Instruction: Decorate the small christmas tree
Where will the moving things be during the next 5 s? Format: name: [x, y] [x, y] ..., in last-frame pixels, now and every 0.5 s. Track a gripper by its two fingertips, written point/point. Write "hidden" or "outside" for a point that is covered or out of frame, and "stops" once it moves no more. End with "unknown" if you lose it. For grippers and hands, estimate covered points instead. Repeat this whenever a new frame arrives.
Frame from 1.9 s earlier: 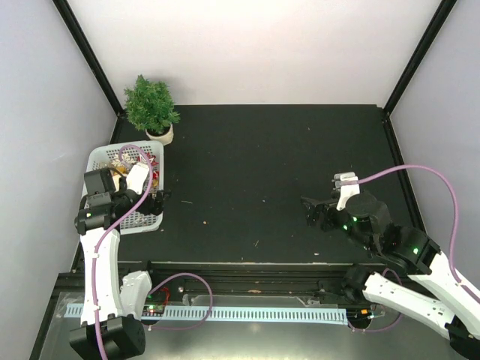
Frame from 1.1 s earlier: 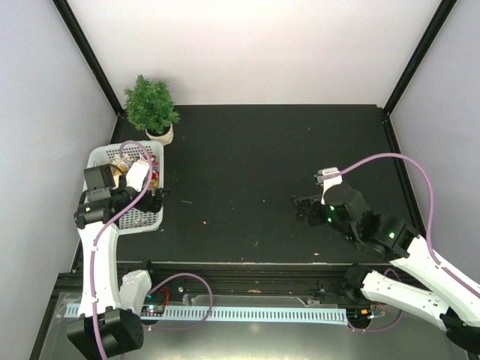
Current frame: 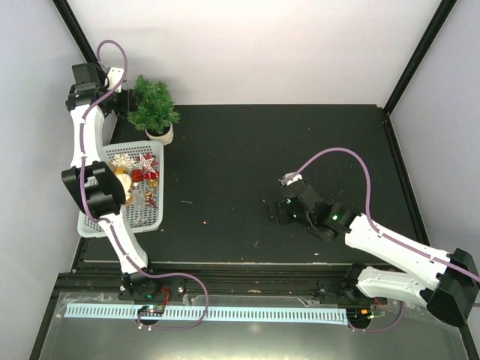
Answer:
small potted christmas tree: [152, 109] [169, 106] [197, 103] [242, 141] [256, 160] [256, 163] [257, 167] [257, 174] stops
left gripper: [143, 93]/[140, 101] [161, 92]/[159, 98] [188, 93]/[187, 98] [233, 132]/[230, 136] [249, 152]/[246, 156] [249, 155]/[246, 159] [250, 159]/[247, 163] [251, 164]/[248, 168] [254, 164]/[245, 176] [242, 165]/[230, 178] [186, 161]/[175, 174]
right gripper: [264, 201]/[271, 220] [264, 199]/[272, 219] [271, 197]/[278, 218] [286, 193]/[290, 215] [288, 192]/[292, 214] [288, 193]/[291, 215] [287, 193]/[291, 215] [286, 193]/[290, 215] [285, 193]/[289, 214] [286, 193]/[289, 214] [283, 190]/[288, 211]

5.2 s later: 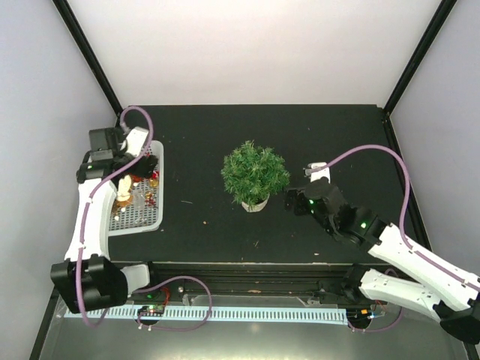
left gripper: [159, 159]/[150, 172] [126, 187]/[122, 198] [131, 184]/[123, 195] [136, 190]/[126, 198] [137, 193]/[127, 200] [137, 193]/[128, 200] [138, 195]/[131, 200] [138, 198]/[134, 201] [135, 195]/[133, 197] [131, 184]/[129, 186] [124, 164]/[122, 166]
right gripper: [282, 188]/[287, 209] [272, 188]/[278, 209] [263, 188]/[269, 209] [258, 187]/[264, 208] [254, 185]/[260, 206] [252, 184]/[258, 205] [252, 185]/[258, 206] [252, 185]/[258, 206] [254, 186]/[260, 207] [261, 187]/[268, 208] [278, 193]/[283, 213]

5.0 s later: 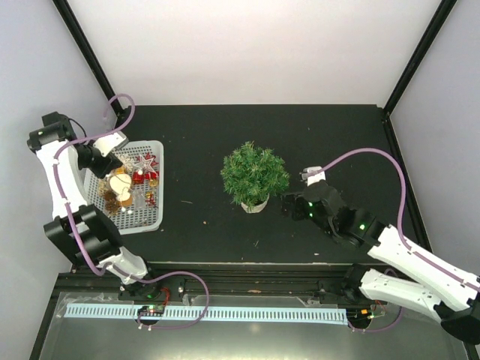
string lights with white bulbs and clear battery box: [129, 191] [127, 180] [126, 164] [122, 145] [135, 141] [180, 168] [188, 202] [189, 218] [194, 217] stops
left gripper: [124, 164]/[121, 166] [110, 140]/[108, 143] [95, 117]/[93, 121] [82, 89]/[81, 93] [98, 82]/[96, 84] [152, 121]/[150, 124] [172, 156]/[170, 159] [175, 172]/[173, 175] [176, 178]/[174, 181] stops
right gripper: [278, 193]/[283, 213] [285, 196]/[289, 217] [284, 199]/[290, 221] [277, 203]/[284, 224] [253, 207]/[267, 229] [216, 211]/[236, 231] [190, 206]/[202, 226] [192, 208]/[204, 228] [196, 208]/[206, 229] [199, 207]/[209, 228] [197, 213]/[209, 232]

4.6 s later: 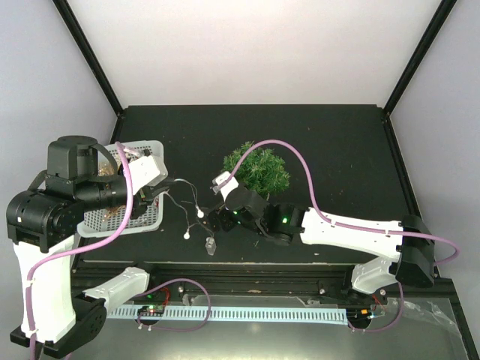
string lights with white bulbs and clear battery box: [195, 215] [195, 216] [195, 216] [195, 217] [207, 209] [220, 201] [233, 189] [246, 176] [252, 167] [254, 163] [258, 160]
left gripper: [175, 179]/[174, 182] [177, 179]/[175, 182] [178, 181]/[177, 184] [181, 185]/[179, 188] [187, 175]/[185, 178] [194, 162]/[193, 165] [210, 141]/[209, 144] [223, 124]/[222, 127] [230, 113]/[228, 116] [237, 103]/[235, 106] [249, 93]/[247, 96]
right gripper: [200, 208]/[211, 229] [196, 214]/[208, 233] [192, 218]/[204, 235] [191, 214]/[198, 225] [216, 206]/[220, 212] [243, 197]/[245, 201] [267, 189]/[269, 193] [284, 182]/[285, 185] [288, 177]/[290, 181] [290, 173]/[291, 177] [292, 170]/[294, 173]

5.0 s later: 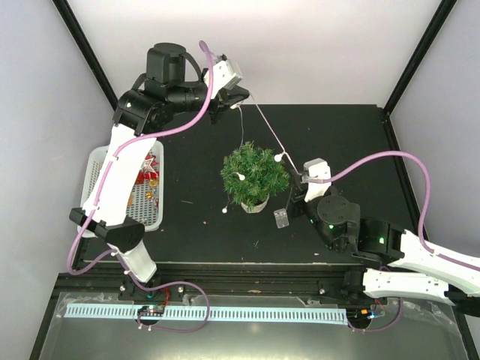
string lights with white bulbs and clear battery box: [259, 160] [265, 168] [269, 176] [272, 184] [271, 184] [267, 185] [260, 191] [252, 197] [247, 199] [243, 203] [242, 204]
left gripper: [250, 92]/[248, 95] [234, 65]/[233, 77] [225, 51]/[225, 67] [221, 56]/[226, 70] [203, 67]/[218, 75] [196, 86]/[213, 95] [207, 126]/[208, 137] [215, 166]/[208, 177] [222, 196]/[221, 210] [233, 211]/[229, 228] [241, 209]/[238, 226]
right gripper: [292, 169]/[294, 173] [304, 169]/[307, 171] [315, 169]/[317, 172] [321, 172]/[324, 174] [316, 176]/[319, 178] [305, 184]/[308, 185] [285, 200]/[288, 201] [261, 212]/[264, 212] [242, 209]/[245, 210] [233, 204]/[236, 205] [230, 203]/[233, 204]

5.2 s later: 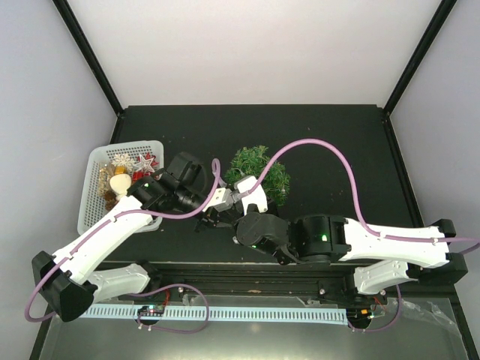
string lights with white bulbs and clear battery box: [241, 204] [241, 204] [241, 204] [234, 197] [233, 185] [234, 177] [239, 175] [245, 176] [251, 177] stops
left gripper: [242, 211]/[240, 220] [242, 213]/[241, 217] [237, 214]/[236, 218] [216, 206]/[215, 209] [202, 175]/[200, 178] [206, 152]/[204, 155] [218, 147]/[216, 149] [235, 151]/[232, 154] [251, 155]/[248, 158] [253, 154]/[245, 160] [246, 153]/[233, 163]
right gripper: [232, 201]/[235, 202] [230, 202]/[237, 200] [231, 204]/[249, 197] [251, 198]/[272, 192] [262, 195]/[282, 188] [270, 193]/[288, 185] [276, 192]/[292, 183] [280, 191]/[295, 181] [284, 191]/[299, 179] [282, 191]/[297, 179] [277, 196]/[290, 185]

